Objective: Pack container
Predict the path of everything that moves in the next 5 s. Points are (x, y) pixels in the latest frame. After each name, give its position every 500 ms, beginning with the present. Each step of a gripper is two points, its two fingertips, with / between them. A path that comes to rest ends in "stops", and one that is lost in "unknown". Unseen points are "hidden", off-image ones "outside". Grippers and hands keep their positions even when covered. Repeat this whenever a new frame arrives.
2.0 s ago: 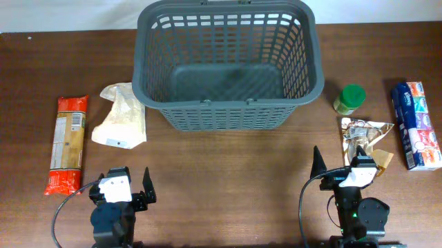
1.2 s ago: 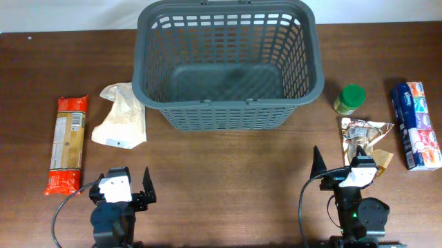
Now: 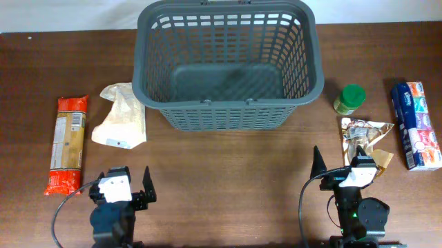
beige plastic pouch: (122, 117) (122, 117) (122, 117) (122, 117) (122, 117) (122, 117) (122, 117) (122, 117) (124, 116) (123, 109) (117, 92)
robot's left gripper: (109, 174)/(146, 169) (104, 161)/(143, 157) (89, 129)/(126, 123) (93, 130)/(125, 125) (92, 124)/(123, 121) (111, 102)/(141, 108) (113, 106)/(142, 109) (117, 113)/(145, 113) (119, 117)/(146, 118) (132, 116)/(133, 116) (122, 97)/(122, 97)

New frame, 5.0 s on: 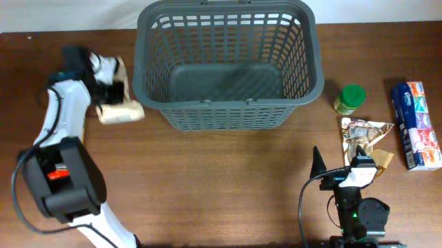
beige plastic pouch: (117, 92) (86, 26) (201, 32) (210, 53) (219, 75) (221, 79) stops
robot's left gripper: (122, 97)/(122, 97) (83, 10)/(83, 10) (200, 21)/(200, 21) (230, 51)/(230, 51) (220, 59)/(230, 72) (215, 51)/(236, 74) (176, 5)/(216, 23) (112, 30)/(164, 33) (107, 29)/(160, 28) (107, 29)/(160, 28) (86, 38)/(140, 34)
robot's right gripper: (318, 148)/(354, 147) (318, 148)/(354, 147) (318, 148)/(354, 147) (318, 148)/(354, 147) (318, 148)/(354, 147) (318, 148)/(354, 147) (318, 148)/(354, 147) (318, 148)/(355, 147) (321, 148)/(357, 149) (322, 148)/(358, 149) (345, 123)/(389, 125)

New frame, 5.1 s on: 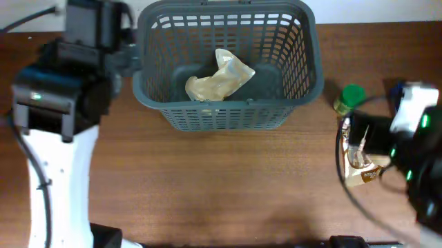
brown and white snack bag: (364, 150) (364, 150) (364, 150) (364, 150) (364, 150) (364, 146) (364, 144) (363, 143) (367, 143) (378, 122) (385, 53)
robot's left gripper: (66, 55)/(119, 44) (19, 86)/(61, 60) (38, 79)/(75, 57) (22, 81)/(59, 59) (20, 82)/(58, 59) (20, 81)/(58, 59) (21, 83)/(59, 61) stops
robot's right gripper: (352, 113)/(399, 117) (386, 118)/(433, 129) (384, 121)/(421, 134) (364, 133)/(396, 145) (352, 144)/(381, 157) (366, 148)/(367, 148) (366, 148)/(366, 148) (355, 145)/(377, 155) (363, 154)/(364, 154) (378, 132)/(379, 132) (392, 42)/(392, 42)

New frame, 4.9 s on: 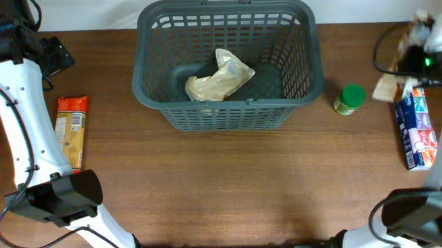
brown and white snack bag: (402, 58) (316, 36) (267, 47) (249, 60) (255, 79) (260, 87) stops
robot's left gripper: (21, 85)/(60, 64) (22, 85)/(60, 64) (23, 85)/(61, 64) (23, 85)/(61, 63) (23, 85)/(61, 63) (23, 86)/(62, 64) (24, 86)/(62, 65) (25, 89)/(63, 68) (26, 93)/(65, 72) stops
robot's right gripper: (402, 58)/(402, 58) (305, 26)/(306, 26) (259, 46)/(259, 46) (250, 62)/(251, 61) (237, 73)/(262, 50) (241, 42)/(274, 22) (345, 22)/(393, 24) (378, 52)/(420, 64) (346, 87)/(380, 95) (341, 89)/(374, 96) (333, 96)/(364, 103)

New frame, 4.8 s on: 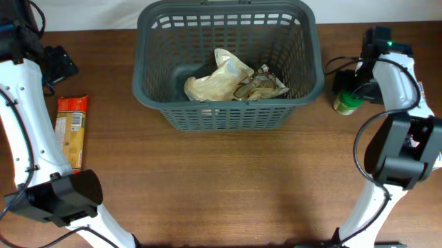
green-lidded jar: (349, 99) (349, 99) (349, 99) (347, 99) (355, 84) (374, 51) (347, 19) (282, 27) (258, 38) hidden hidden
robot's right gripper: (335, 94)/(367, 101) (333, 96)/(364, 103) (333, 98)/(362, 104) (338, 100)/(355, 103) (338, 102)/(355, 105) (366, 43)/(385, 47) (358, 11)/(380, 13) (260, 31)/(279, 23) (244, 51)/(260, 44) (245, 84)/(259, 78) (239, 89)/(266, 77)

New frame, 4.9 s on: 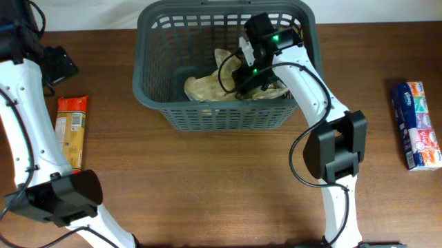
multicolored tissue pack: (416, 125) (416, 125) (416, 125) (416, 125) (416, 125) (416, 125) (416, 125) (416, 125) (416, 124) (416, 122) (415, 97)
robot's left gripper: (27, 95)/(66, 74) (27, 95)/(66, 74) (28, 94)/(66, 73) (34, 92)/(71, 70) stops
robot's right gripper: (239, 89)/(266, 77) (240, 53)/(272, 39) (334, 28)/(378, 28) (419, 49)/outside (415, 110)/outside (399, 124)/(432, 133) (403, 125)/(437, 130) (403, 123)/(438, 127) (396, 124)/(429, 132) (401, 127)/(413, 131) (399, 115)/(402, 116)

